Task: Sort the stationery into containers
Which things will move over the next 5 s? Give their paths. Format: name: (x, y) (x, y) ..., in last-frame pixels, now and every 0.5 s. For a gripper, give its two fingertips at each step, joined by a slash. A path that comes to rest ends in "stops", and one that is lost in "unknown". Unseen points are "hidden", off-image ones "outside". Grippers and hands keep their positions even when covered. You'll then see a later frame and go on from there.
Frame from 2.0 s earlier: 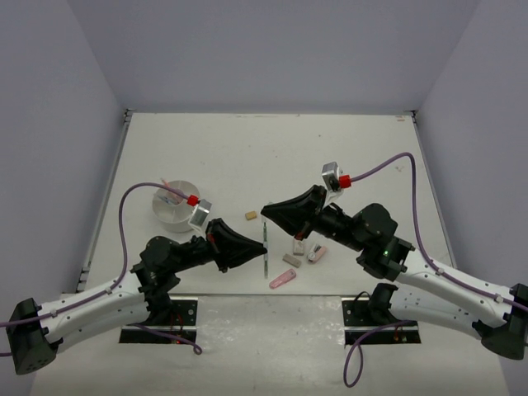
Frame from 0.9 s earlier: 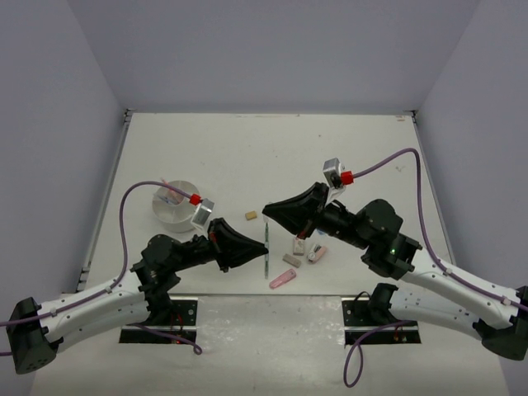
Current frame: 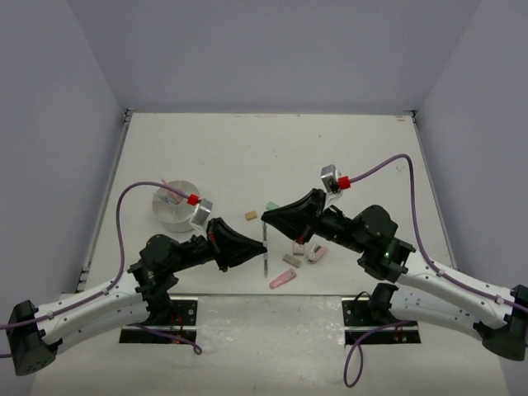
green pen: (265, 248) (266, 244) (266, 238) (267, 235) (268, 235) (265, 233) (263, 232) (263, 236) stops
clear pen cap: (264, 223) (264, 221) (264, 214) (266, 212) (266, 211) (264, 209) (261, 209) (264, 213) (268, 218) stops
robot's left gripper: (266, 246)/(266, 246) (267, 242)/(267, 243) (266, 236)/(267, 236) (268, 234)/(268, 234) (267, 228)/(269, 235) (272, 231)/(274, 236) (272, 233)/(272, 233) (271, 236)/(271, 237) (274, 243)/(274, 243) (274, 242)/(274, 243) (275, 238)/(275, 239)
robot's right gripper: (263, 215)/(263, 214) (263, 215)/(263, 214) (260, 226)/(265, 212) (259, 228)/(262, 219) (260, 226)/(261, 224) (258, 225)/(259, 223) (255, 228)/(258, 218) (255, 225)/(262, 209) (258, 215)/(263, 206) (259, 212)/(260, 210) (259, 209)/(260, 208)

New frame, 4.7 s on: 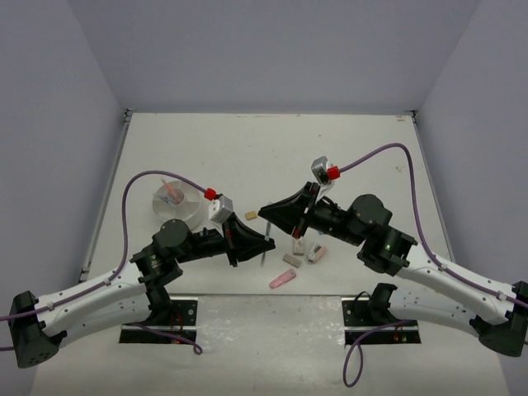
green pen: (266, 239) (265, 238) (263, 237) (260, 236) (264, 233) (272, 228) (266, 210) hidden hidden hidden (179, 192)
clear pen cap: (270, 219) (270, 219) (270, 218) (268, 216) (269, 214) (265, 212) (255, 198) hidden hidden hidden hidden
robot's left gripper: (274, 241)/(274, 242) (272, 236)/(273, 236) (270, 235)/(270, 236) (266, 234)/(267, 235) (270, 232)/(271, 233) (282, 227)/(283, 227) (276, 209)/(276, 210) (200, 172)/(200, 171) (158, 188)/(158, 187) (160, 193)/(163, 190) (155, 181)/(182, 163)
robot's right gripper: (259, 211)/(260, 210) (261, 208)/(262, 207) (261, 208)/(261, 207) (259, 208)/(260, 207) (259, 205)/(260, 204) (254, 204)/(255, 203) (267, 210)/(285, 198) (303, 199)/(326, 195) (304, 203)/(327, 198) (301, 204)/(324, 199) (295, 207)/(320, 202)

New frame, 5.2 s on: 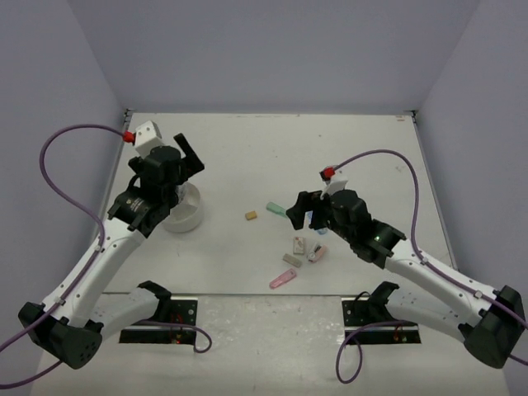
green highlighter: (279, 210) (279, 210) (279, 210) hidden (266, 206) (254, 203) (243, 201) (213, 182) hidden hidden hidden
robot's left gripper: (163, 168)/(193, 154) (168, 177)/(200, 176) (170, 196)/(201, 198) (173, 195)/(203, 198) (200, 198)/(222, 195) (223, 196)/(235, 193) (241, 198)/(244, 198) (229, 180)/(231, 180) (160, 187)/(163, 186) (131, 177)/(133, 176) (146, 183)/(148, 182)
robot's right gripper: (287, 212)/(312, 206) (277, 220)/(302, 210) (279, 217)/(293, 206) (283, 215)/(287, 212) (263, 219)/(267, 216) (250, 223)/(253, 219) (246, 216)/(250, 212) (245, 218)/(259, 204) (279, 213)/(300, 201) (288, 216)/(309, 203) (288, 216)/(309, 203)

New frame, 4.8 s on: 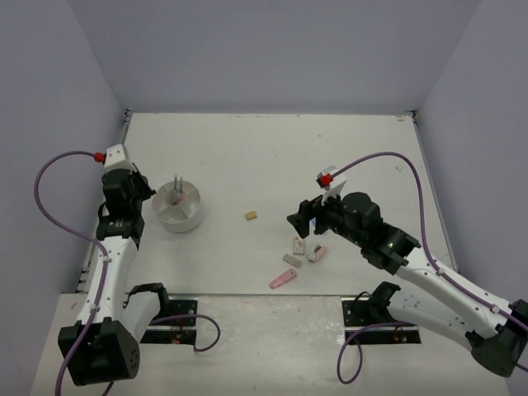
blue highlighter: (318, 223) (318, 223) (318, 223) (318, 223) (319, 222) hidden (243, 208) (238, 200) hidden hidden hidden
robot's left gripper: (142, 179)/(144, 179) (148, 189)/(153, 187) (130, 189)/(155, 174) (135, 198)/(162, 184) (146, 194)/(173, 186) (197, 180)/(213, 181) (229, 196)/(238, 199) (246, 201)/(247, 201) (158, 169)/(160, 168) (141, 184)/(144, 183) (148, 191)/(155, 187)
robot's right gripper: (288, 216)/(309, 203) (287, 218)/(308, 205) (287, 217)/(309, 207) (312, 225)/(332, 221) (318, 222)/(324, 221) (261, 221)/(266, 216) (243, 212)/(249, 206) (243, 211)/(249, 205) (277, 204)/(307, 188) (292, 210)/(320, 195) (290, 212)/(318, 196)

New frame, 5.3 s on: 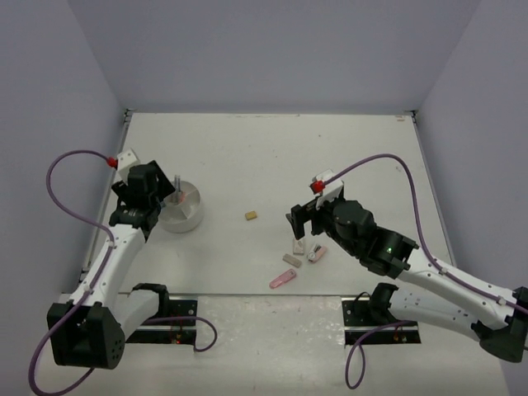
pink highlighter: (283, 279) (283, 279) (283, 279) (283, 279) hidden (268, 278) hidden (240, 224) (234, 219) (230, 216) (174, 188)
robot's left gripper: (138, 196)/(161, 182) (124, 188)/(153, 173) (135, 201)/(165, 191) (138, 201)/(168, 193) (140, 200)/(170, 193) (141, 200)/(171, 193) (147, 192)/(176, 192) (210, 205)/(222, 208) (226, 211)/(232, 215) (229, 211)/(229, 212) (170, 181)/(171, 181)
robot's right gripper: (287, 214)/(315, 197) (277, 242)/(299, 221) (285, 288)/(298, 263) (284, 287)/(290, 267) (281, 282)/(283, 275) (272, 285)/(275, 275) (270, 271)/(273, 264) (245, 237)/(250, 231) (236, 227)/(241, 221) (233, 226)/(238, 220) (252, 228)/(278, 208)

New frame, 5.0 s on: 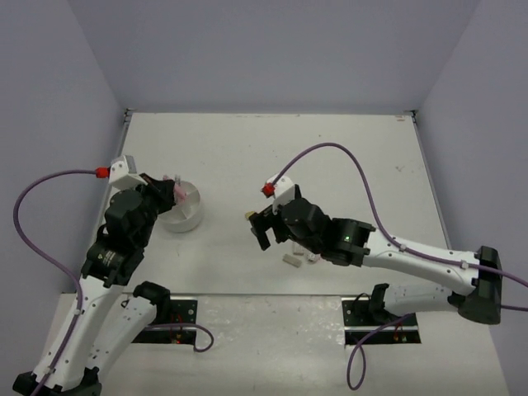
pink highlighter: (174, 188) hidden hidden hidden hidden (162, 191) stops
robot's left gripper: (170, 181)/(171, 181) (133, 181)/(133, 180) (144, 168)/(145, 168) (148, 171)/(149, 171) (151, 174)/(152, 174) (146, 178)/(156, 176) (134, 183)/(163, 174) (117, 193)/(147, 178) (130, 200)/(160, 188) (135, 199)/(165, 189) (137, 198)/(167, 189)
robot's right gripper: (252, 228)/(278, 208) (287, 220)/(313, 205) (293, 221)/(319, 206) (295, 220)/(322, 205) (295, 220)/(321, 205) (296, 221)/(322, 206) (292, 223)/(318, 208) (256, 219)/(283, 208) (245, 225)/(263, 218) (249, 216)/(257, 213) (234, 211)/(242, 210)

